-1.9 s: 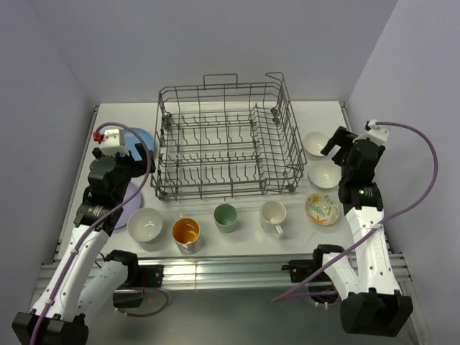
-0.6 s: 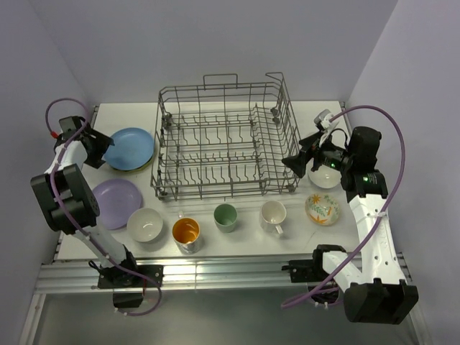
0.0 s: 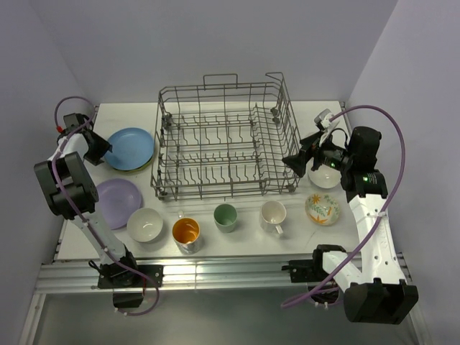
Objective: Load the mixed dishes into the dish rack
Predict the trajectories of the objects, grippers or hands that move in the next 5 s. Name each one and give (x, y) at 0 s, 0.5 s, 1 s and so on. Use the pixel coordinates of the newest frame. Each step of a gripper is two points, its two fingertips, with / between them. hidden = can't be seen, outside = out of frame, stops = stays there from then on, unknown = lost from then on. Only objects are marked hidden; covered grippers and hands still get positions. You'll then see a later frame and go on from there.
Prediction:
blue plate: (129, 149) (129, 149) (130, 147) (129, 144) (127, 134) (128, 115) (131, 101) (143, 111) (156, 121) (162, 130) (161, 136)
robot's left gripper: (103, 161)/(110, 152) (105, 161)/(111, 155) (108, 160)/(110, 158) (109, 158)/(110, 157) (101, 150)/(102, 149) (90, 130)/(91, 129) (104, 98)/(105, 98) (127, 102)/(128, 102) (141, 117)/(143, 117) (148, 130)/(150, 130) (146, 130)/(147, 131)

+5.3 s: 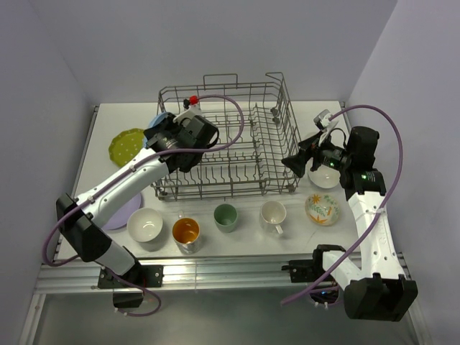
blue plate: (158, 137) (163, 140) (166, 140) (167, 140) (167, 137) (168, 135) (170, 140) (171, 148) (172, 155) stops
robot's left gripper: (146, 131)/(147, 132) (153, 133)/(154, 134) (160, 133)/(160, 134) (160, 128)/(161, 128) (161, 123)/(162, 123) (164, 122)/(164, 123) (165, 132)/(166, 133) (169, 141)/(170, 142) (165, 150)/(175, 157) (162, 147)/(182, 158) (170, 141)/(196, 148)

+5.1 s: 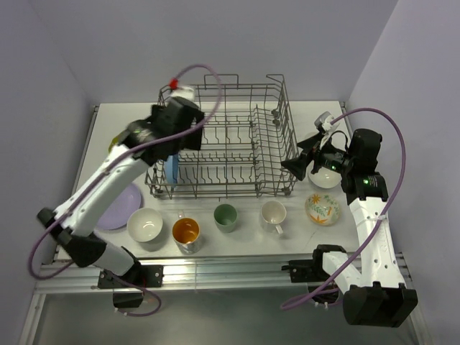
purple plate: (114, 204) (114, 204) (114, 204) (114, 204) (114, 202) (116, 192) (107, 181) (96, 164) (93, 143) (102, 122) (131, 112)
robot's left gripper: (164, 133)/(192, 137) (89, 162)/(108, 143) (98, 217)/(102, 195) (99, 230)/(101, 208) (107, 236)/(109, 218) (112, 213)/(112, 212) (99, 207)/(99, 206) (89, 193)/(90, 192) (85, 169)/(85, 169) (91, 151)/(92, 150) (115, 138)/(115, 137)
robot's right gripper: (282, 161)/(297, 144) (261, 158)/(273, 136) (249, 167)/(257, 144) (248, 169)/(256, 148) (247, 168)/(256, 147) (250, 171)/(258, 150) (253, 179)/(259, 156) (251, 183)/(255, 160) (240, 188)/(240, 161) (212, 191)/(208, 161) (193, 179)/(186, 147)

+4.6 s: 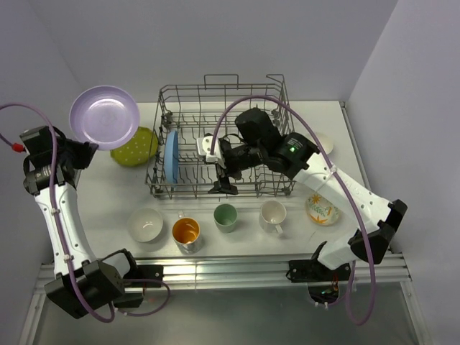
purple plate: (104, 118) (137, 110) (151, 116) (165, 123) (177, 130) (184, 124) (192, 118) (200, 117) (207, 122) (213, 127) (202, 139)
robot's left gripper: (95, 146)/(95, 145) (123, 137)/(123, 137) (145, 142)/(145, 141) (152, 149)/(152, 148) (158, 153)/(158, 152) (156, 157)/(162, 143) (147, 150)/(159, 132) (114, 143)/(136, 135) (107, 160)/(132, 153) (108, 169)/(132, 160) (105, 177)/(129, 168)
robot's right gripper: (208, 191)/(204, 161) (185, 176)/(178, 145) (179, 172)/(168, 149) (181, 158)/(173, 140) (182, 153)/(180, 150) (182, 156)/(181, 153) (187, 141)/(187, 137) (198, 133)/(200, 130) (207, 117)/(210, 116) (211, 114)/(213, 115) (197, 128)/(199, 130)

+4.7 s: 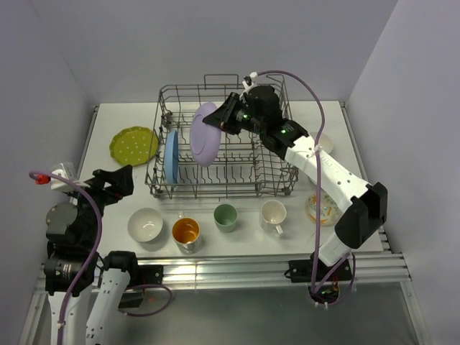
purple plate: (206, 134) (199, 143) (194, 149) (196, 148) (199, 146) (200, 147) (201, 148) (201, 148) (200, 150) (198, 155) (197, 157)
robot's right gripper: (204, 120)/(206, 121) (193, 133)/(195, 134) (193, 134)/(195, 135) (194, 133)/(196, 134) (198, 130)/(200, 131) (199, 133)/(201, 134) (199, 133)/(201, 134) (199, 133)/(201, 134) (196, 134)/(198, 135) (196, 142)/(198, 143) (188, 144)/(200, 149)

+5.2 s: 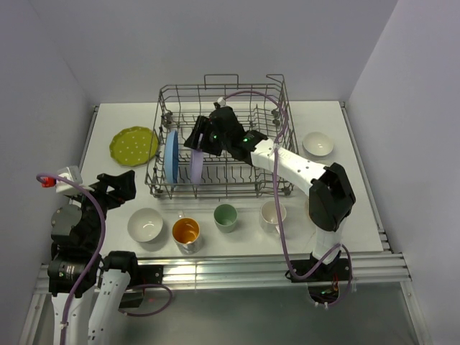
robot's left gripper: (107, 178)/(131, 170) (108, 178)/(132, 169) (107, 177)/(131, 169) (106, 177)/(131, 169) (106, 177)/(131, 169) (113, 174)/(135, 166) (119, 180)/(141, 172) (129, 188)/(149, 177) (141, 198)/(159, 187) stops
robot's right gripper: (185, 144)/(200, 149) (176, 144)/(194, 147) (171, 148)/(188, 150) (172, 145)/(191, 147) (182, 149)/(203, 148) (195, 147)/(210, 137) (214, 178)/(214, 153) (223, 218)/(212, 192) (227, 239)/(211, 216) (219, 247)/(201, 227) (224, 240)/(209, 220)

